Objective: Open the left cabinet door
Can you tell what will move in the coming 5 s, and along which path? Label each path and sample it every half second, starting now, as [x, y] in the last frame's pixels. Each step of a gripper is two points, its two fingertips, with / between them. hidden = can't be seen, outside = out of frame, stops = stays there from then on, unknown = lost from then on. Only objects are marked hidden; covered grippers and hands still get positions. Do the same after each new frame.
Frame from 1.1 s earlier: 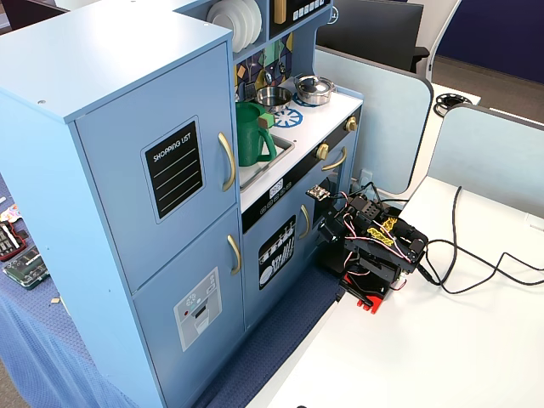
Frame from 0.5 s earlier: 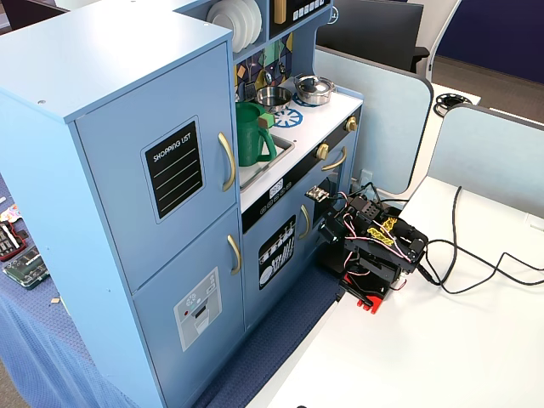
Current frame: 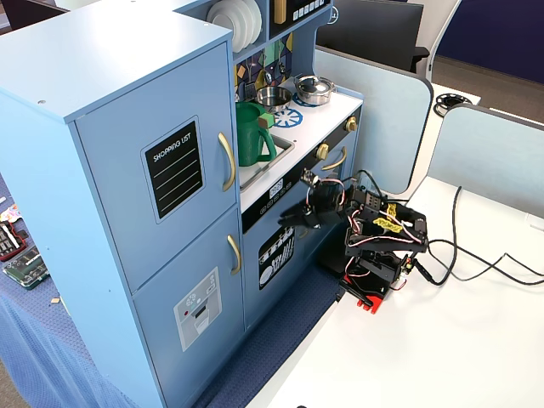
blue cabinet door with shopping list: [167, 161] [167, 161] [167, 161] [167, 161] [167, 161] [177, 168] [188, 176] [188, 176] [189, 177] [195, 185] [199, 192]
gripper: [282, 215]/[282, 215] [265, 172]/[265, 174] [253, 160]/[252, 164] [241, 163]/[241, 170] [231, 172]/[230, 178] [234, 192]/[236, 200] [264, 180]/[267, 187] [281, 150]/[282, 154] [257, 161]/[256, 165] [255, 187]/[256, 191] [253, 187]/[254, 191]

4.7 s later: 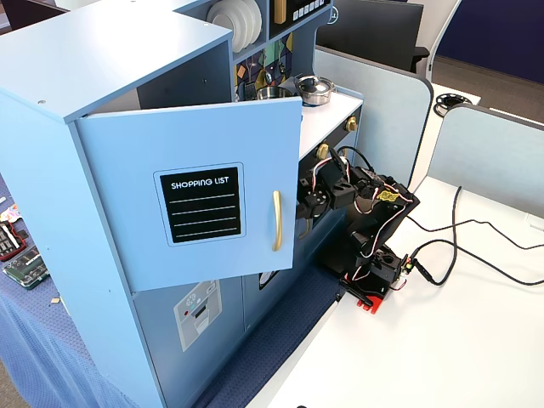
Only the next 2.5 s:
gripper: [260, 198]/[262, 202] [251, 173]/[250, 175] [283, 195]/[283, 196] [310, 224]/[310, 224] [327, 240]/[327, 240] [327, 240]/[326, 241]

